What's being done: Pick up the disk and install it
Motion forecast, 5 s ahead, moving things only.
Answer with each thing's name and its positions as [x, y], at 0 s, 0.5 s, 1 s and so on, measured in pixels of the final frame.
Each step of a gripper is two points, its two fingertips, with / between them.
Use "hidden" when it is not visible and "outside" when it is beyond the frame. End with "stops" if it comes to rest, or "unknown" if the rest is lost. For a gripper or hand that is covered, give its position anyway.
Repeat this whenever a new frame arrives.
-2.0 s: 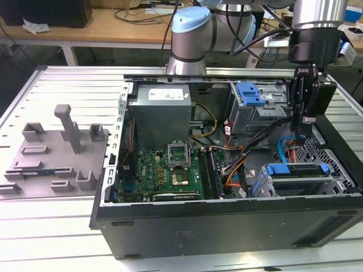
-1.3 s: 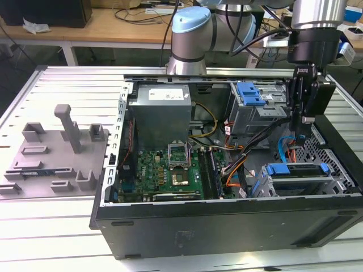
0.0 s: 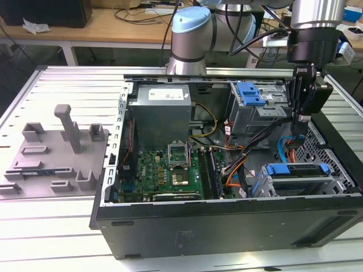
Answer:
black SATA power connector: [294, 145] [294, 145] [296, 145] [299, 147] [301, 149] [302, 150] [302, 150] [303, 150] stops
gripper: [299, 132]/[300, 133] [299, 131]/[300, 132] [303, 134]/[304, 135] [306, 141]/[308, 142] [306, 145]/[308, 146] [306, 149]/[308, 151] [306, 149]/[307, 151] [307, 148]/[309, 151] [309, 147]/[311, 150] [311, 150]/[313, 152] [313, 152]/[314, 154]

